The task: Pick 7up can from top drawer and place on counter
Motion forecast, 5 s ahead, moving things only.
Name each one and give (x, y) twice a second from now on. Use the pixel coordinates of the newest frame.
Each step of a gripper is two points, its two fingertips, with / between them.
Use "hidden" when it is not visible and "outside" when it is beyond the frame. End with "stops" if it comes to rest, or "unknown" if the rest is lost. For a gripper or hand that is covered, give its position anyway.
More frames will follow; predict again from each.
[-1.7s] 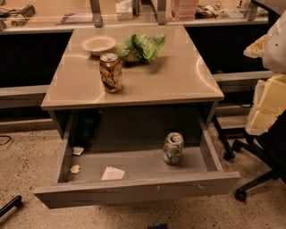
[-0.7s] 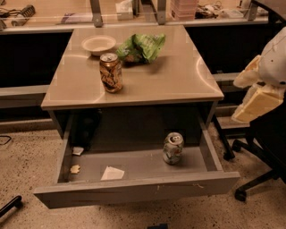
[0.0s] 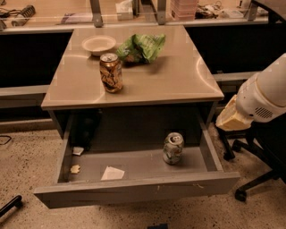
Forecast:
robot gripper: (217, 121)/(217, 126) (216, 122)/(216, 127) (215, 123)/(215, 128) (211, 127)/(211, 132) (207, 129)/(207, 135) (202, 129)/(202, 138) (197, 126)/(196, 144) (192, 123)/(190, 150) (186, 124)/(185, 154) (181, 126)/(180, 156) (175, 129)/(175, 158)

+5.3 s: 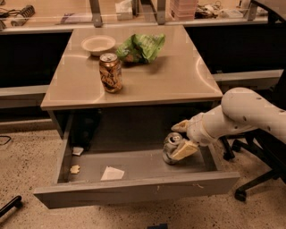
7up can: (173, 148) (173, 148) (172, 148) (170, 146) (166, 138) (167, 115) (168, 105) (168, 98) (169, 84) (173, 72) (175, 67)
robot gripper: (172, 128)/(172, 157) (170, 131)/(170, 154) (168, 132)/(169, 153) (166, 130)/(167, 151) (161, 121)/(163, 143) (161, 95)/(163, 119) (162, 82)/(164, 108) (162, 76)/(163, 101) (163, 64)/(163, 86) (169, 52)/(166, 73) (172, 49)/(168, 68)

